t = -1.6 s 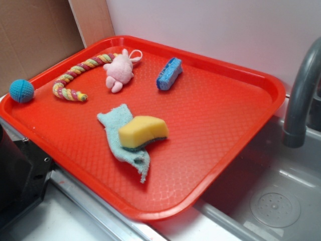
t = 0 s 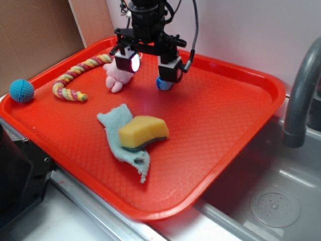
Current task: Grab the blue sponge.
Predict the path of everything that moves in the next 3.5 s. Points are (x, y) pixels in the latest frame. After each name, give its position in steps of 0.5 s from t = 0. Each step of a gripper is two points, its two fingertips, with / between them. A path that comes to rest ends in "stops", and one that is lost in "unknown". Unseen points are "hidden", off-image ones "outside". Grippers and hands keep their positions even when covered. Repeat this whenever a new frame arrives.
robot's right gripper: (135, 75)/(168, 81) (143, 84)/(174, 90) (140, 80)/(161, 84) (83, 26)/(91, 27) (55, 10)/(65, 13) (102, 28)/(128, 32) (146, 60)/(169, 70) (161, 78)/(179, 86)

